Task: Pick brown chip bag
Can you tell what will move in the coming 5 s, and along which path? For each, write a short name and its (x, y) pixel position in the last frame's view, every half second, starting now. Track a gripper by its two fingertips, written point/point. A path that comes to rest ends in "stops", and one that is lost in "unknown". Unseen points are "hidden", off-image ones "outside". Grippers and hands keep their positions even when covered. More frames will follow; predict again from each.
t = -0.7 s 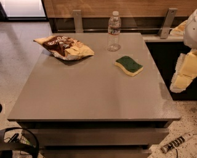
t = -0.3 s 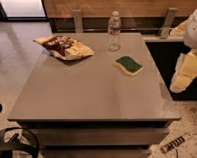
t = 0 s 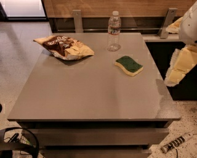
brown chip bag: (65, 48) (65, 48) (65, 48) (65, 48) (65, 48) (65, 48) (65, 48) (65, 48) (64, 47) (61, 46) (59, 46)
robot gripper: (169, 85)/(167, 80) (141, 73)/(140, 68) (106, 62)/(108, 58) (88, 57)/(90, 53) (81, 53)/(84, 49) (77, 51)/(79, 47) (68, 54)/(70, 49) (59, 59)/(63, 52) (55, 58)/(59, 51) (53, 56)/(58, 49) (55, 52)/(58, 49)

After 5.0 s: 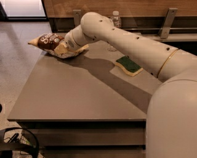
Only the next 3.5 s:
brown chip bag: (59, 46) (59, 45) (59, 45) (59, 45) (59, 45) (59, 45) (56, 45) (41, 27)
robot gripper: (55, 52)/(58, 49) (56, 51)/(58, 48) (56, 50)/(58, 48) (56, 50)/(58, 48) (56, 50)/(58, 48) (56, 50)/(58, 48) (54, 46)/(56, 44) (40, 27)/(42, 25)

